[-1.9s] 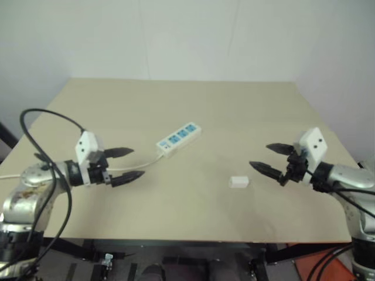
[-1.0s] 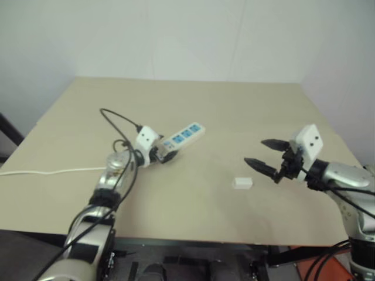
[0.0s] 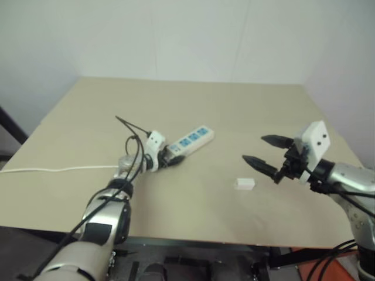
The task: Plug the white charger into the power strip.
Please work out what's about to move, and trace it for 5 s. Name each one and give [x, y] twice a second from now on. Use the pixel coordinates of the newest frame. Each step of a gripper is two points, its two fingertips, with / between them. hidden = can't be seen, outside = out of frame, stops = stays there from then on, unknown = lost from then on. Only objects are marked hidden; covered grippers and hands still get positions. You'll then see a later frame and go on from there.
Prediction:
white power strip with blue sockets: [190, 143] [178, 166] [183, 186] [188, 194] [193, 197] [201, 197] stops
white charger: [246, 184] [239, 182] [242, 183] [243, 184] [243, 184] [243, 184] [242, 184] [237, 182] [224, 178] [202, 181] [185, 181]
left gripper: [172, 146]/[185, 156] [155, 160]/[162, 181] [165, 177]/[168, 202] [172, 183]/[174, 209] [180, 185]/[180, 207] [189, 184]/[189, 206] [188, 184]/[189, 205] [188, 184]/[188, 205] [187, 184]/[188, 206] [186, 184]/[187, 206] [184, 184]/[187, 206]
right gripper: [261, 138]/[242, 156] [259, 145]/[241, 163] [255, 145]/[239, 165] [249, 146]/[236, 167] [243, 148]/[233, 169] [240, 161]/[238, 183] [240, 169]/[241, 189] [235, 176]/[234, 187] [221, 174]/[219, 183] [199, 176]/[195, 185] [181, 176]/[177, 184]

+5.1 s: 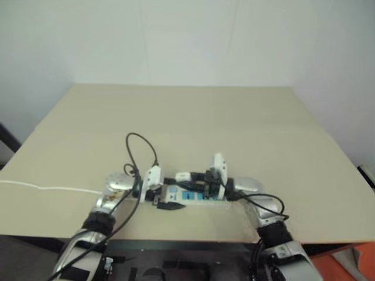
white charger: [183, 181] [185, 183] [189, 186] [190, 187] [192, 188] [194, 190] [190, 190] [191, 190] [191, 190] [193, 190] [194, 190]
left gripper: [184, 184]/[186, 206] [185, 185]/[187, 207] [187, 187]/[190, 210] [187, 187]/[190, 210] [188, 187]/[191, 210] [188, 188]/[191, 211] [185, 188]/[188, 211] [186, 188]/[189, 211] [186, 188]/[189, 211] [179, 183]/[180, 207] [167, 177]/[168, 203]
right gripper: [179, 176]/[175, 184] [180, 177]/[176, 186] [185, 180]/[181, 189] [187, 181]/[182, 189] [188, 183]/[184, 192] [190, 184]/[186, 194] [187, 184]/[182, 194] [188, 184]/[183, 194] [188, 184]/[183, 194] [192, 182]/[188, 204] [213, 180]/[208, 205]

